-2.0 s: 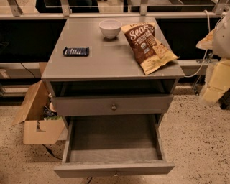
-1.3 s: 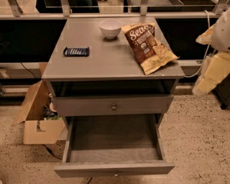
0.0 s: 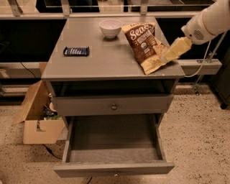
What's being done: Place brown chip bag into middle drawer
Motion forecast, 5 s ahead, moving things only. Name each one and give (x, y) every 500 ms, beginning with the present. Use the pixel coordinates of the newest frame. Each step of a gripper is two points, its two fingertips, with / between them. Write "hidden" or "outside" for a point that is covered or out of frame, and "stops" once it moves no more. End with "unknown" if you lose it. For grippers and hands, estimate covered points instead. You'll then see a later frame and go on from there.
brown chip bag: (148, 47) (148, 47) (148, 47) (148, 47) (146, 48) (142, 48) (140, 49) (147, 58) (149, 61) (149, 70) (149, 81)
robot gripper with yellow fingers: (163, 60)/(181, 28) (155, 56)/(175, 30) (146, 55)/(167, 32) (141, 53)/(158, 35) (139, 50)/(149, 39) (139, 48)/(146, 41) (142, 46)/(148, 41) (151, 55)/(157, 49) (154, 59)/(161, 51) (154, 69)/(160, 61) (154, 81)/(159, 74)

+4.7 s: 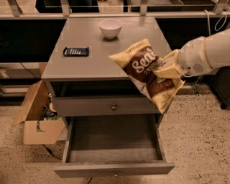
brown chip bag: (149, 73) (149, 86) (149, 99) (149, 112) (146, 129) (143, 134) (141, 137) (140, 140) (138, 145) (137, 146) (136, 147)
robot gripper with yellow fingers: (154, 72)/(160, 65) (154, 85)/(159, 78) (155, 99)/(159, 92) (154, 112)/(158, 105) (151, 129)/(154, 122) (148, 134)/(151, 128) (146, 137)/(149, 131) (144, 139)/(147, 133) (141, 143)/(143, 137) (142, 146)/(141, 136) (148, 156)/(142, 126)

